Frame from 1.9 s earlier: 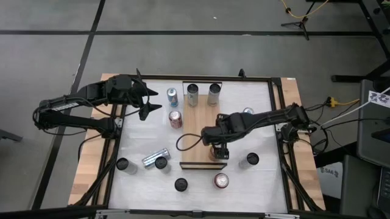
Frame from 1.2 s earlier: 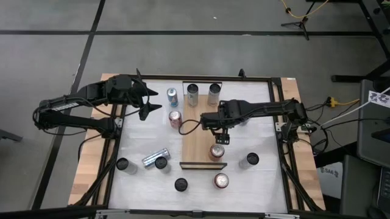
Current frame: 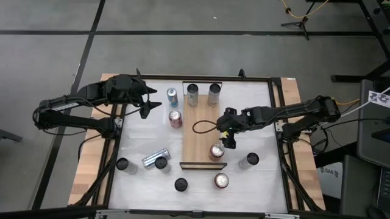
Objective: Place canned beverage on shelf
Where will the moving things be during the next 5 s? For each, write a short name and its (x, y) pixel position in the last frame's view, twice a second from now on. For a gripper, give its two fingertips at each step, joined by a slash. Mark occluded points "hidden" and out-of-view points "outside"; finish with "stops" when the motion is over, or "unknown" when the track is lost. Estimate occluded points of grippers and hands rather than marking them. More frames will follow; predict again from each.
robot's right gripper: (219, 139)/(220, 123) (219, 144)/(219, 129) (223, 149)/(222, 134) (225, 154)/(223, 138) (230, 148)/(228, 131) (231, 146)/(232, 130) (231, 163)/(236, 149) (225, 182)/(229, 167) (217, 187)/(225, 172) (216, 182)/(225, 168) (215, 186)/(224, 172)

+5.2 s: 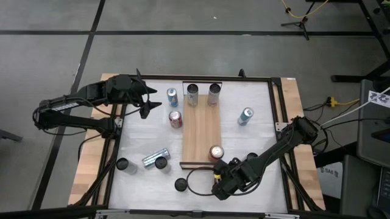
red soda can: (221, 181) hidden hidden hidden (232, 181) (227, 171) (218, 153) (211, 130) (214, 125) (213, 128) (212, 131)
robot's left gripper: (158, 92)/(162, 103) (158, 92)/(162, 103) (158, 92)/(162, 103) (158, 92)/(162, 103) (158, 92)/(162, 103) (158, 92)/(162, 103) (158, 92)/(162, 103) (158, 92)/(162, 103) (158, 92)/(162, 103) (162, 93)/(166, 104) (165, 94)/(170, 105)
robot's right gripper: (215, 185)/(224, 172) (218, 184)/(225, 175) (220, 188)/(227, 178) (225, 190)/(229, 178) (233, 187)/(236, 173) (231, 178)/(230, 163) (224, 156)/(220, 142) (220, 134)/(213, 121) (221, 129)/(214, 117) (220, 133)/(214, 123) (218, 135)/(211, 125)

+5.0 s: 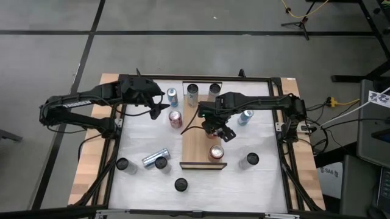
robot's left gripper: (165, 94)/(170, 105) (166, 94)/(170, 105) (175, 94)/(179, 106) (192, 109)/(194, 119) (199, 115)/(201, 121) (202, 118)/(204, 122) (204, 117)/(206, 122) (205, 123)/(206, 127) (205, 128)/(206, 132) (205, 129)/(206, 133) (203, 118)/(204, 122)
robot's right gripper: (218, 135)/(211, 125) (215, 136)/(207, 124) (217, 130)/(209, 117) (229, 135)/(225, 120) (223, 136)/(224, 122) (219, 131)/(222, 117) (218, 131)/(221, 117) (219, 131)/(221, 117) (219, 130)/(222, 117) (221, 130)/(225, 116) (221, 124)/(225, 110)

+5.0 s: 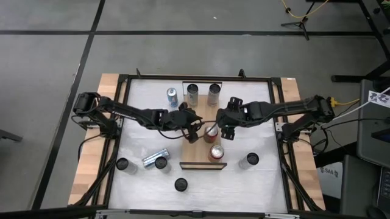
red soda can: (211, 134) (211, 134) (211, 136) (210, 139) (210, 142) stops
robot's left gripper: (203, 118)/(204, 123) (203, 122)/(205, 126) (204, 126)/(205, 130) (206, 130)/(207, 134) (206, 130)/(207, 134) (204, 130)/(205, 135) (203, 136)/(204, 140) (204, 137)/(205, 142) (204, 139)/(204, 143) (201, 128)/(201, 132) (192, 106)/(193, 110)
robot's right gripper: (221, 124)/(225, 110) (218, 125)/(222, 111) (218, 129)/(221, 116) (218, 134)/(221, 120) (219, 138)/(221, 124) (225, 139)/(228, 125) (222, 149)/(223, 134) (220, 149)/(222, 135) (221, 149)/(223, 134) (226, 147)/(228, 132) (230, 136)/(232, 120)

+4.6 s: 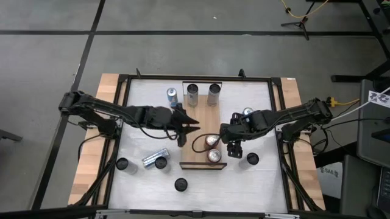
robot's left gripper: (199, 123)/(200, 127) (190, 102)/(191, 107) (188, 102)/(189, 109) (188, 104)/(189, 113) (186, 103)/(188, 119) (181, 104)/(184, 121) (173, 103)/(178, 119) (174, 108)/(178, 122) (175, 111)/(178, 124) (175, 113)/(179, 122) (171, 111)/(178, 119)
robot's right gripper: (227, 146)/(229, 131) (229, 134)/(231, 118) (228, 134)/(231, 118) (228, 134)/(231, 118) (227, 134)/(230, 118) (223, 135)/(225, 118) (219, 135)/(221, 119) stops

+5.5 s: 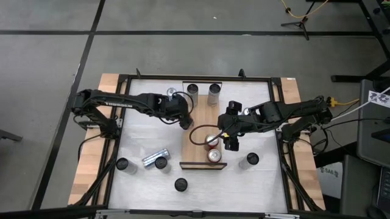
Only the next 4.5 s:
red soda can: (188, 121) (192, 126) stops
robot's left gripper: (181, 111)/(189, 118) (186, 114)/(194, 121) (186, 114)/(195, 122) (187, 116)/(196, 124) (190, 116)/(199, 124) (193, 115)/(202, 123) (190, 104)/(197, 116) (175, 99)/(181, 112) (179, 108)/(185, 119) (180, 107)/(187, 118)
robot's right gripper: (218, 135)/(220, 119) (217, 135)/(219, 119) (217, 135)/(219, 119) (217, 135)/(219, 119) (217, 135)/(219, 119) (217, 135)/(219, 119) (215, 132)/(218, 115) (211, 125)/(216, 109) (209, 122)/(214, 108) (203, 124)/(208, 111)

